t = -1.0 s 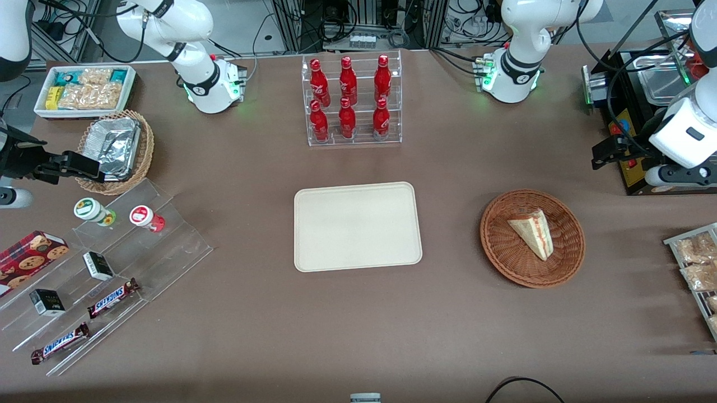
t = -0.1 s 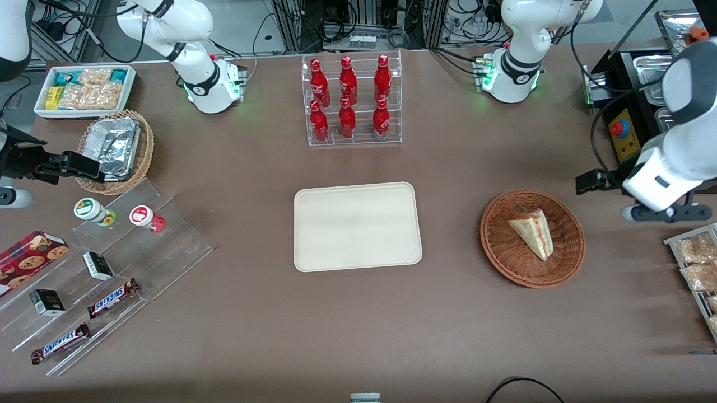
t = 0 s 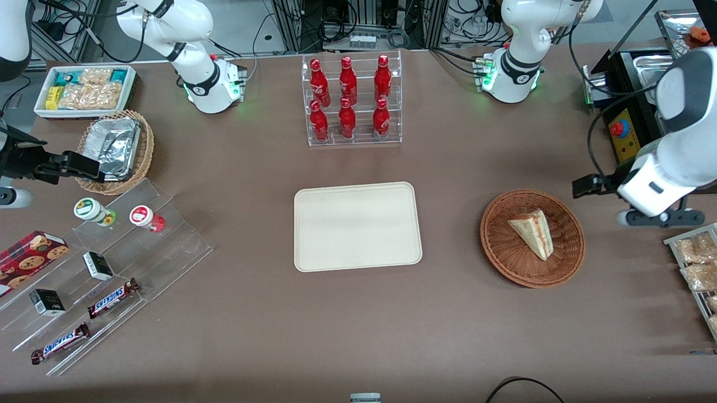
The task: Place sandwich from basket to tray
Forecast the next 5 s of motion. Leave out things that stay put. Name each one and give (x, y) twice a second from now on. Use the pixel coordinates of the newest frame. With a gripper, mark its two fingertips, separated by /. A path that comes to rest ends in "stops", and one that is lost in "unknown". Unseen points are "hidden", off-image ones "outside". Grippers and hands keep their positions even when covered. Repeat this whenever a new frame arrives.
triangular sandwich: (533, 233) (533, 233) (533, 233) (533, 233) (533, 233) (533, 233) (536, 233) (541, 234) (512, 235) (460, 237) (407, 234)
gripper: (575, 195)/(615, 195) (553, 217)/(590, 213) (538, 227)/(571, 221) (532, 231)/(560, 217) (528, 231)/(552, 214) (524, 231)/(547, 214) (525, 229)/(538, 219) (535, 225)/(540, 221) (517, 223)/(522, 221) (458, 224)/(463, 223) (407, 221)/(412, 221)

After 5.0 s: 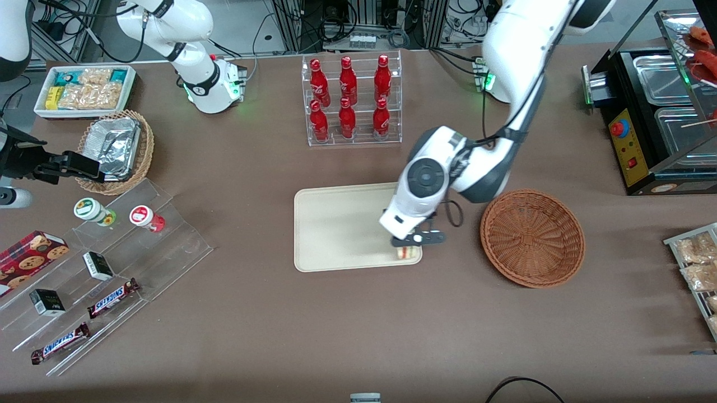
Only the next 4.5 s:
triangular sandwich: (403, 234) (371, 223) (364, 218) stops
gripper: (403, 221)/(408, 220) (370, 210)/(375, 209) (363, 205)/(367, 204) (361, 208)/(366, 208) (359, 210)/(368, 208) (348, 213)/(377, 208) (345, 207)/(377, 202) (371, 214)/(405, 217) (445, 227)/(482, 238) (529, 226)/(568, 239)

